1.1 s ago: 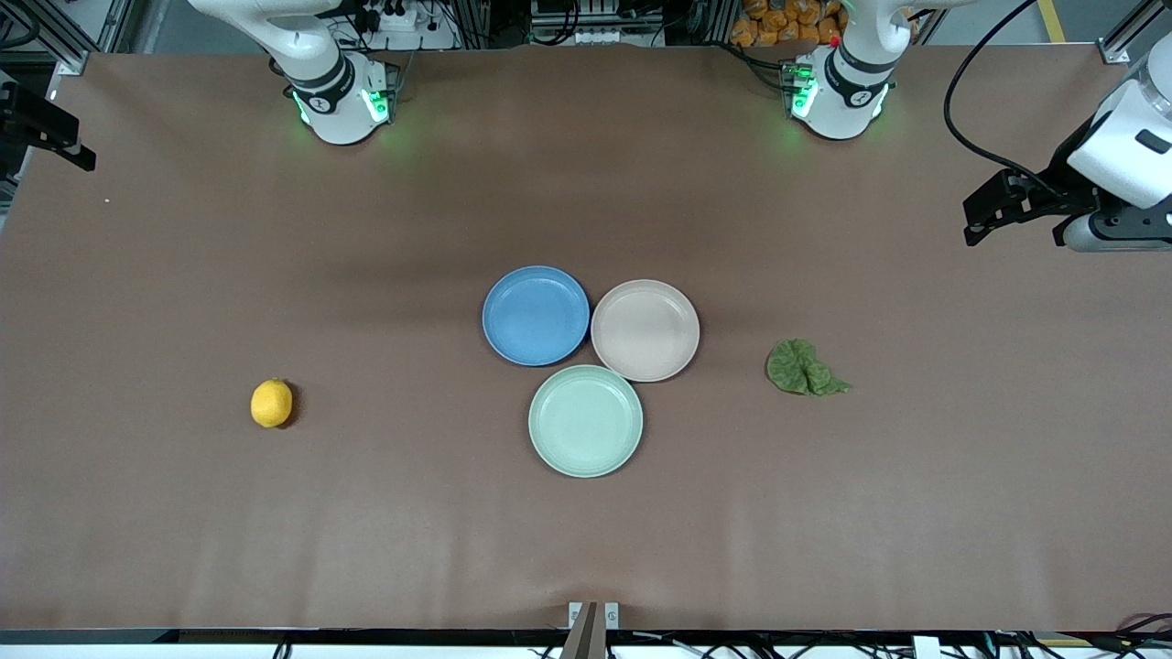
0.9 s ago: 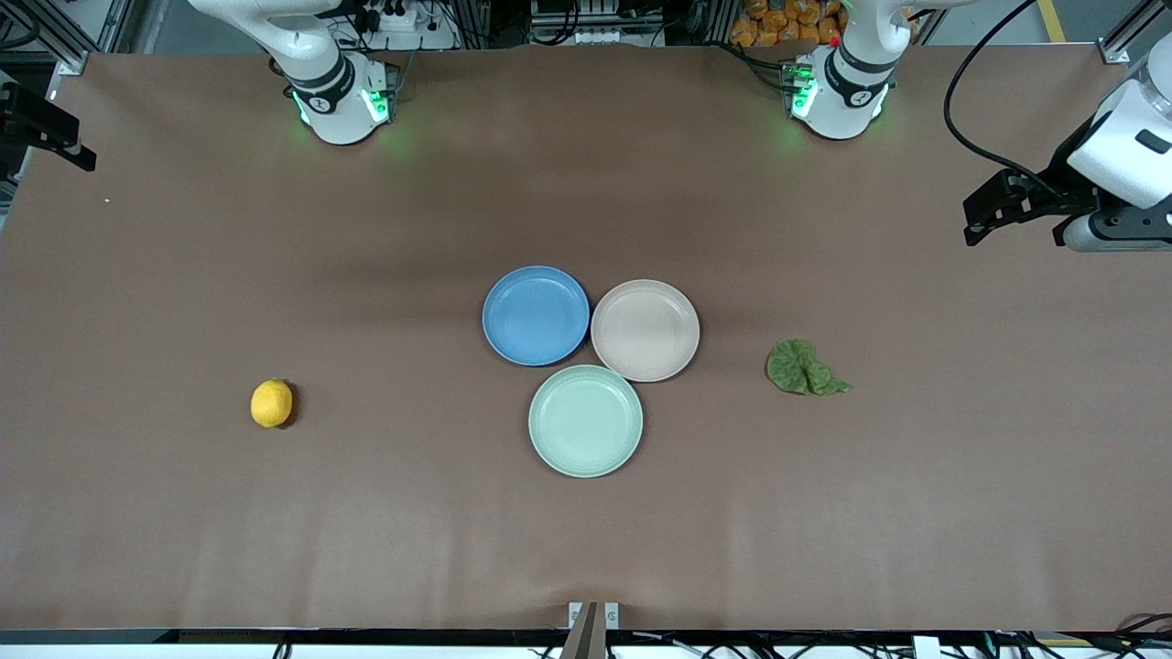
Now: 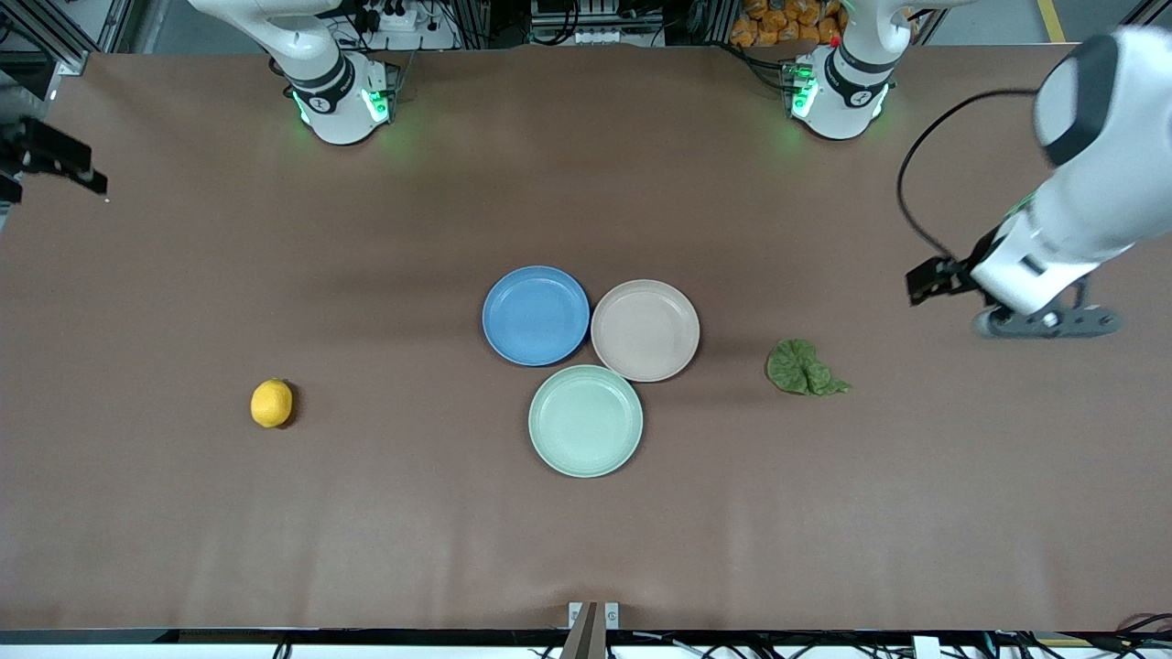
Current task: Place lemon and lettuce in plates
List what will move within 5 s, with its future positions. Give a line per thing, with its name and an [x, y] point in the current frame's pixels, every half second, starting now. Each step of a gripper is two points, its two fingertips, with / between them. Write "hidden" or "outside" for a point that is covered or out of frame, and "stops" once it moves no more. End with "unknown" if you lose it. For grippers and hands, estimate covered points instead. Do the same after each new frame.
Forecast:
yellow lemon: [271, 403] [271, 403] [271, 403] [271, 403] [271, 403] [271, 403] [277, 399] [289, 393] [352, 369] [430, 341] [509, 312]
green lettuce leaf: [804, 370] [804, 370] [804, 370] [804, 370] [803, 370] [800, 376] [756, 364] [687, 342] [667, 337] [661, 337] [655, 337]
robot's left gripper: [914, 301]/[982, 300] [859, 329]/[915, 329] [811, 356]/[862, 357] [783, 363]/[825, 362] [794, 363]/[810, 363] [792, 367]/[793, 367] [739, 347]/[740, 347] [665, 317]/[666, 317] [649, 330]/[680, 317] [707, 369]/[759, 347] [784, 338]/[845, 322]
robot's right gripper: [27, 198]/[105, 189] [101, 317]/[168, 309] [164, 377]/[224, 370] [218, 417]/[270, 412] [232, 432]/[282, 427] [238, 422]/[286, 419] [253, 405]/[291, 402] [273, 395]/[302, 394] [318, 364]/[350, 369] [402, 332]/[433, 342] [494, 303]/[522, 319]

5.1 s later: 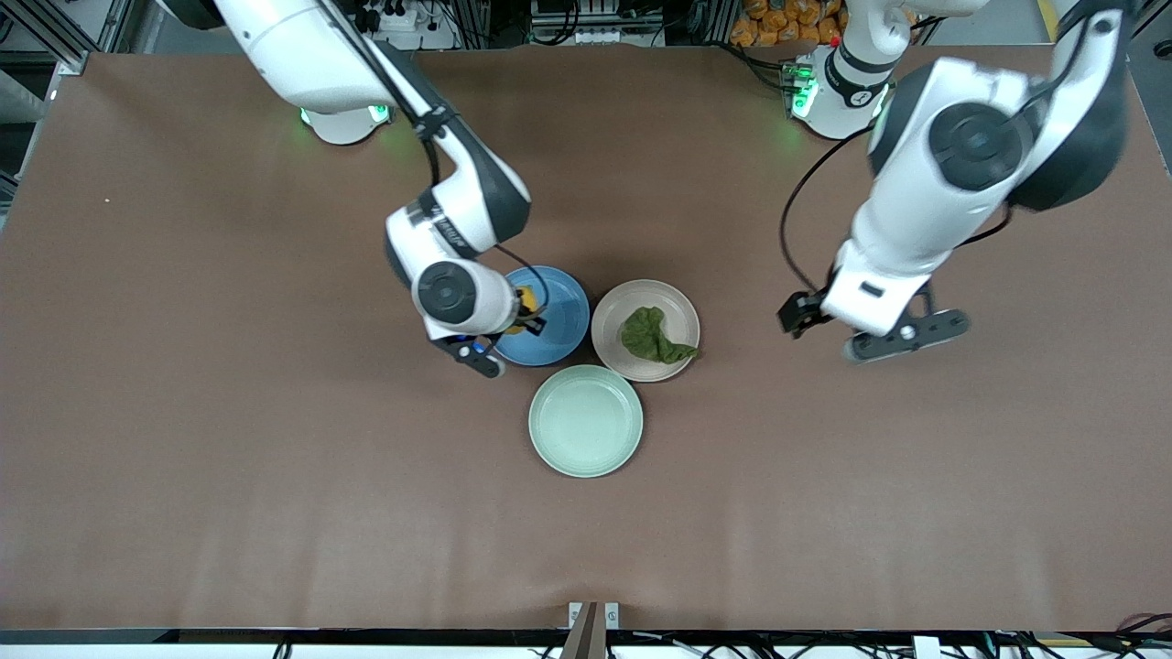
yellow lemon: [520, 308] [533, 326] [547, 328] stops
robot's left gripper: [797, 332]/[860, 316] [868, 287]/[938, 273] [926, 253]/[1002, 244] [941, 235]/[1018, 226] [941, 229]/[1019, 220] [947, 223]/[1026, 214] [965, 224]/[1045, 216] [970, 224]/[1050, 216] [981, 223]/[1063, 215] stops
robot's right gripper: [505, 301]/[532, 317] [522, 298]/[556, 322] [481, 317]/[520, 345] [412, 345]/[456, 367] [325, 378]/[372, 389] [274, 392]/[323, 394] [256, 358]/[309, 357] [209, 314]/[268, 311] [145, 272]/[216, 260] [74, 256]/[157, 236] [77, 257]/[152, 242]

